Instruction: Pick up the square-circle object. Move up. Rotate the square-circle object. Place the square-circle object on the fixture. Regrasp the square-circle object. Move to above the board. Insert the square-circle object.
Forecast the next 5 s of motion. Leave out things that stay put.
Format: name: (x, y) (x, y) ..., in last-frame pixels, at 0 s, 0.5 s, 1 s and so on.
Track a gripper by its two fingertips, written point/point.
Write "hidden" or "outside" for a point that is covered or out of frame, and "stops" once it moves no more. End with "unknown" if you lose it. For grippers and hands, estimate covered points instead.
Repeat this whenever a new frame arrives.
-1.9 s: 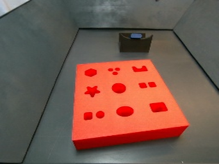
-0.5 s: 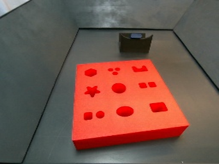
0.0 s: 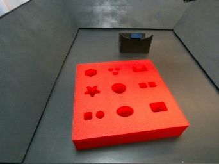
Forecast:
blue two-pronged peg: (136, 37) (136, 37) (136, 37) (136, 37) (136, 36) (138, 32) (139, 29) (143, 16) (146, 3) hidden hidden
gripper: outside outside (148, 10)/(126, 9) (145, 25)/(125, 25) (144, 36)/(125, 37) (144, 36)/(125, 37) (143, 31)/(134, 31) (150, 15)/(140, 15) outside outside outside

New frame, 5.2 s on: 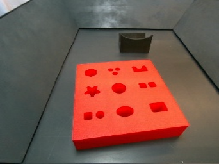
blue two-pronged peg: hidden hidden hidden hidden hidden hidden (101, 65) (98, 85) (97, 91) (94, 95) (91, 101)
gripper: outside outside outside outside outside (119, 18)/(96, 18) (114, 69)/(91, 71) (110, 85)/(88, 89) (108, 89)/(88, 91) (108, 94)/(88, 97) (101, 99)/(82, 102)

